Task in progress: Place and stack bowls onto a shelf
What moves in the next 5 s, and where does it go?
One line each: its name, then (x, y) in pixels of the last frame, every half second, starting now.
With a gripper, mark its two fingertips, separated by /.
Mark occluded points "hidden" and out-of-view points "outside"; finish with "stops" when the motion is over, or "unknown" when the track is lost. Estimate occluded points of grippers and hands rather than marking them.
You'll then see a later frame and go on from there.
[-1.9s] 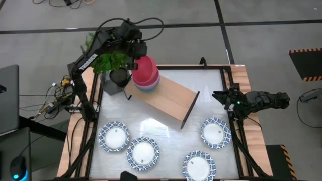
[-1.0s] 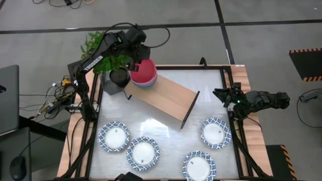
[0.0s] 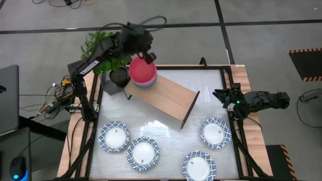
robot's left gripper: (152, 42)/(152, 42) (155, 49)/(155, 49) (153, 52)/(153, 52) (149, 57)/(149, 57) (151, 57)/(151, 57) (140, 68)/(140, 68) (138, 75)/(138, 75) (141, 76)/(141, 76) (147, 112)/(147, 113) (130, 127)/(130, 133) (130, 132)/(128, 138)

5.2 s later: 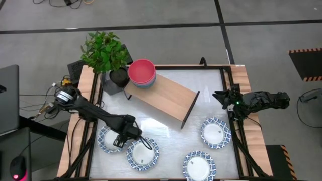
blue-and-white paper bowl: (113, 138) (117, 143) (113, 141) (133, 140) (170, 106) (176, 85) (177, 84) (178, 85) (179, 92) (177, 98) (177, 99)
blue-and-white paper bowl: (143, 154) (147, 155) (148, 155) (151, 156) stops
robot's left gripper: (129, 131)/(126, 137) (127, 132)/(126, 134) (123, 132)/(123, 132) (134, 126)/(134, 126) (159, 97)/(159, 97) (163, 83)/(163, 83) (163, 86)/(163, 86) (164, 88)/(164, 88) (167, 97)/(167, 97) (165, 102)/(165, 102) (164, 101)/(165, 101)

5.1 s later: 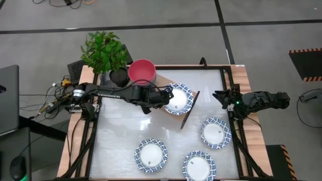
robot's left gripper: (165, 101)/(165, 101) (167, 99)/(167, 98) (167, 100)/(167, 100) (165, 100)/(169, 98) (158, 98)/(165, 98) (156, 104)/(163, 107) (153, 104)/(159, 108) (149, 107)/(155, 113) stops
robot's right gripper: (212, 94)/(215, 92) (212, 94)/(215, 92) (212, 94)/(215, 92) (212, 94)/(215, 92) (210, 99)/(212, 97) (206, 113)/(210, 110) (214, 118)/(216, 112) (214, 120)/(215, 113) (214, 122)/(215, 116) (218, 121)/(218, 119) (215, 119)/(215, 118)

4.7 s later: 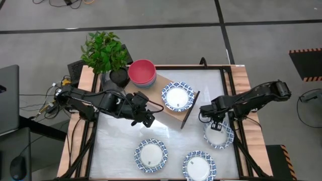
blue-and-white paper bowl: (218, 134) (214, 132) (209, 125) (199, 110) (192, 98) (185, 94) (179, 89) (179, 86) (179, 85) (181, 88) (182, 91)
robot's left gripper: (148, 106)/(154, 112) (149, 106)/(153, 115) (163, 99)/(160, 108) (175, 97)/(171, 103) (166, 81)/(172, 86) (162, 81)/(169, 82) (165, 83)/(172, 86) (162, 83)/(169, 86) (164, 85)/(170, 87) (167, 86)/(167, 86) (166, 93)/(166, 93)
robot's right gripper: (217, 120)/(217, 120) (216, 117)/(216, 116) (213, 112)/(213, 112) (205, 96)/(205, 96) (198, 80)/(199, 80) (195, 76)/(196, 76) (189, 77)/(190, 77) (190, 75)/(191, 74) (189, 74)/(189, 74) (190, 78)/(191, 76) (197, 80)/(200, 74)

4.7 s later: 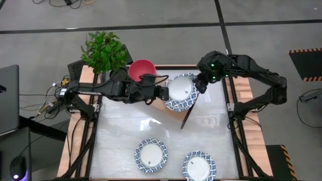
robot's left gripper: (167, 89)/(167, 89) (166, 93)/(166, 93) (168, 96)/(168, 96) (169, 97)/(169, 97) (167, 98)/(168, 97) (166, 100)/(169, 98) (164, 105)/(170, 103) (154, 112)/(159, 115) (140, 123)/(145, 127) (133, 132)/(137, 137) (134, 139)/(138, 144)
robot's right gripper: (193, 81)/(195, 77) (200, 78)/(203, 72) (202, 78)/(206, 72) (202, 78)/(205, 72) (202, 78)/(206, 72) (202, 78)/(205, 72) (199, 79)/(202, 73) (197, 81)/(200, 76) (195, 105)/(198, 99) (185, 134)/(189, 128) (182, 147)/(185, 140)

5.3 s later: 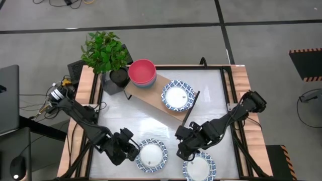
blue-and-white paper bowl: (151, 156) (151, 156) (151, 156) (151, 156) (152, 154) (153, 152) (156, 119) (160, 93) (174, 91) (179, 89) (181, 89)
robot's left gripper: (134, 146)/(138, 150) (133, 147)/(138, 150) (134, 146)/(138, 149) (137, 149)/(141, 153) (141, 149)/(141, 149) (142, 147)/(142, 147) (144, 122)/(144, 122) (149, 99)/(149, 99) (161, 95)/(161, 95) (169, 94)/(169, 94) (168, 98)/(168, 98)
robot's right gripper: (179, 146)/(182, 139) (178, 144)/(181, 137) (177, 142)/(181, 136) (177, 142)/(181, 135) (179, 141)/(183, 135) (183, 139)/(187, 132) (194, 123)/(198, 117) (200, 113)/(205, 107) (202, 110)/(207, 104) (206, 107)/(210, 101) (209, 102)/(213, 95)

